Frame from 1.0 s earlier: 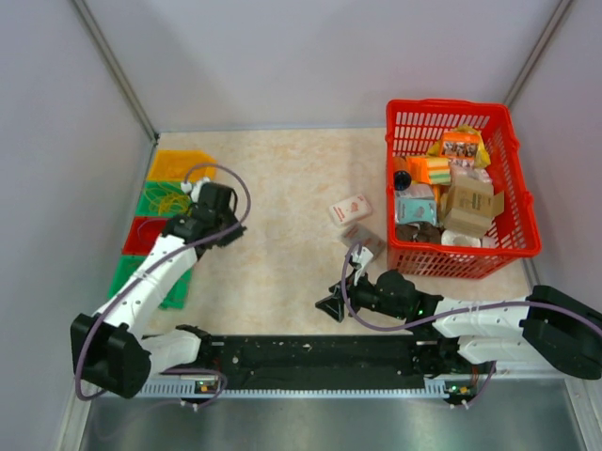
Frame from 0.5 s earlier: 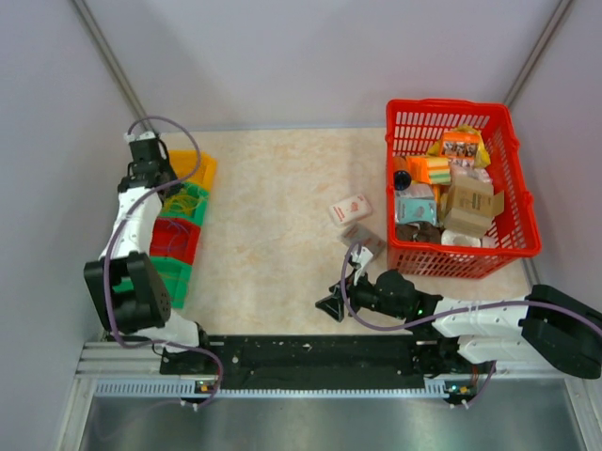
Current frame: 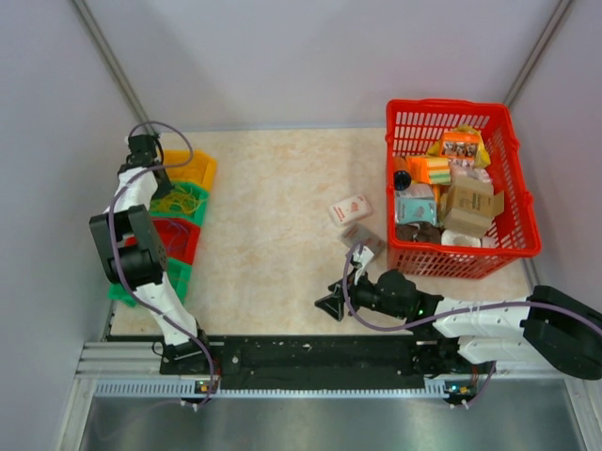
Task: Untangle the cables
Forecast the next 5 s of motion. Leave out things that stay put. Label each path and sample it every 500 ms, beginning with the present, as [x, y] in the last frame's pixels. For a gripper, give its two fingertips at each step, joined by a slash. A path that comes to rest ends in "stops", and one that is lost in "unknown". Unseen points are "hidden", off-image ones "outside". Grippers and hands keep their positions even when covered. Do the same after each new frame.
thin orange cable: hidden hidden [266, 223] [258, 226] [258, 226] [259, 223] [260, 206] [232, 182] [189, 172] stops
robot's left gripper: [162, 196]/[162, 196] [148, 200]/[163, 192] [182, 181]/[200, 175] [189, 189]/[209, 180] [241, 222]/[266, 210] [246, 230]/[266, 217] [258, 217]/[258, 217] [198, 170]/[198, 170] [157, 169]/[157, 169] [157, 192]/[157, 192] [159, 206]/[161, 204]
robot's right gripper: [315, 302]/[327, 288] [316, 302]/[328, 288] [306, 277]/[322, 263] [319, 271]/[337, 257] [326, 271]/[344, 258] [330, 275]/[348, 261] stops

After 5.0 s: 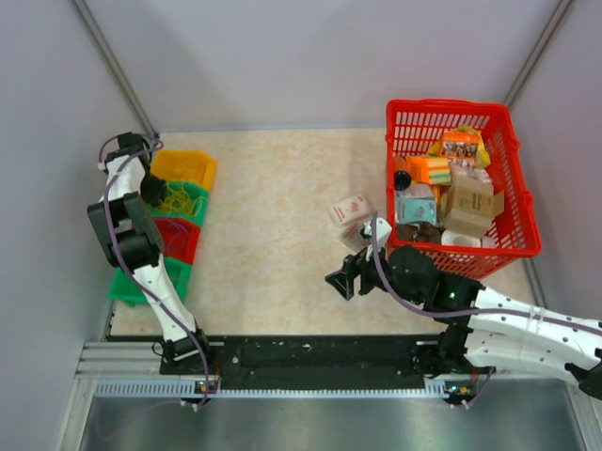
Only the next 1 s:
robot's left gripper: [158, 207]/[161, 203] [134, 186]/[148, 165] [262, 143]/[288, 148]
robot's right gripper: [326, 277]/[344, 263] [326, 277]/[344, 262] [376, 204]/[411, 193]

